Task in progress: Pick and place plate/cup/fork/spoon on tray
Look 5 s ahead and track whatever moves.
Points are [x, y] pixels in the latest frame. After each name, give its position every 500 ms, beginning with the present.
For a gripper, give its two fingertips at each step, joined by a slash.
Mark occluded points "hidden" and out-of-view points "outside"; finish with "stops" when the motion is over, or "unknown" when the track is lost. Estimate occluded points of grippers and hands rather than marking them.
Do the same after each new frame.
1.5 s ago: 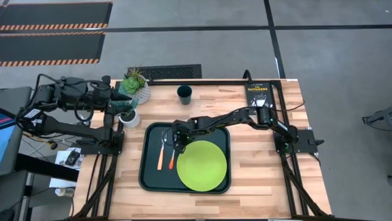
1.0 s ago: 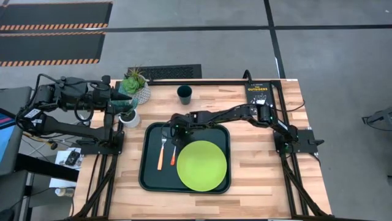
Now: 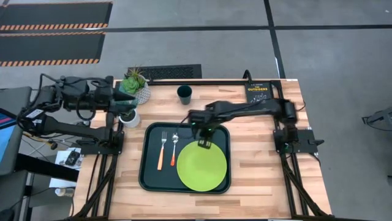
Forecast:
spoon with orange handle: [174, 149] [174, 149] [174, 149] [173, 151] [172, 155] [171, 158] stops
robot's left gripper: [136, 100]/[137, 107] [154, 110]/[154, 116] [148, 109]/[149, 114] [148, 108]/[149, 114] [148, 108]/[149, 114] [148, 108]/[149, 114] [148, 109]/[148, 115] [147, 108]/[148, 113] stops
robot's right gripper: [204, 137]/[205, 133] [184, 128]/[186, 125] [174, 137]/[178, 131] [173, 142]/[176, 137] [172, 146]/[173, 143] [166, 129]/[169, 124] [163, 127]/[166, 123] [163, 129]/[165, 126] [161, 125]/[162, 124] [160, 120]/[161, 120] [162, 128]/[162, 128]

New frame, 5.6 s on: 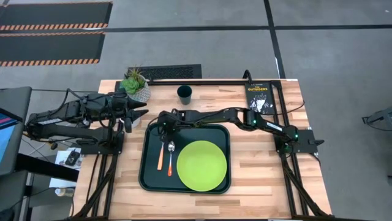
fork with peach handle: [162, 150] [162, 150] [162, 150] [161, 153] [161, 155] [161, 156] stops
dark teal cup: [184, 95] [184, 95] [184, 95] [184, 95] [184, 95] [184, 95] [184, 95] [184, 95] [184, 95] [173, 94] [161, 94]
robot's right gripper: [163, 128]/[163, 128] [163, 129]/[163, 129] [162, 128]/[162, 128] [162, 133]/[162, 133] [162, 135]/[162, 134] [162, 131]/[162, 131] [164, 136]/[164, 136] [170, 120]/[171, 118] [186, 95]/[193, 90] [185, 97]/[192, 92] [181, 95]/[184, 90]

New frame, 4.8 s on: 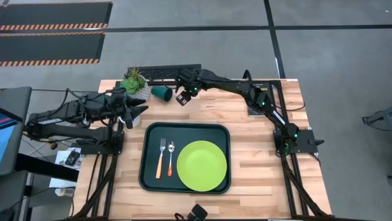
dark teal cup: [162, 93] [160, 96] [153, 95] [156, 94] [159, 93] [178, 95] [187, 98] [189, 101] [190, 107] [188, 121] [193, 124]
robot's left gripper: [146, 101]/[148, 107] [146, 100]/[151, 104] [164, 96]/[169, 100] [162, 91]/[167, 95] [162, 92]/[163, 92] [177, 90]/[177, 90] [183, 92]/[183, 92] [185, 96]/[185, 96] [186, 99]/[186, 99] [184, 116]/[184, 116] [191, 116]/[191, 116]
robot's right gripper: [184, 97]/[189, 93] [184, 103]/[187, 96] [204, 89]/[208, 82] [212, 93]/[217, 85] [212, 98]/[217, 90] [218, 95]/[225, 87] [203, 96]/[210, 90] [199, 100]/[205, 94] [198, 104]/[204, 98] [215, 120]/[220, 113] [238, 128]/[245, 122]

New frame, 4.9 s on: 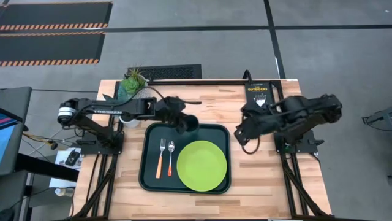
dark teal cup: [190, 124] [205, 122] [213, 127] stops
robot's left gripper: [187, 117]/[187, 117] [203, 115]/[203, 115] [213, 120]/[213, 120] [212, 121]/[212, 121] [211, 122]/[211, 122] [213, 119]/[214, 122] [214, 113]/[217, 119] [196, 86]/[197, 95] [149, 85]/[151, 93] [144, 96]/[146, 103] [144, 108]/[146, 114]
robot's right gripper: [237, 127]/[244, 121] [238, 134]/[245, 128] [237, 139]/[244, 132] [237, 139]/[244, 132] [237, 139]/[244, 132] [238, 139]/[244, 132] [236, 131]/[242, 125] [241, 110]/[243, 99] [280, 81]/[283, 72] [285, 92]/[285, 87] [276, 103]/[276, 97]

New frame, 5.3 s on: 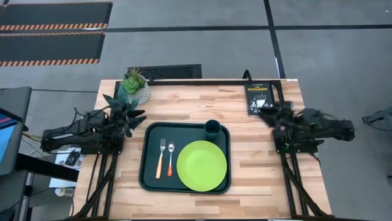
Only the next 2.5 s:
robot's right gripper: [258, 111]/[259, 106] [246, 116]/[248, 111] stops

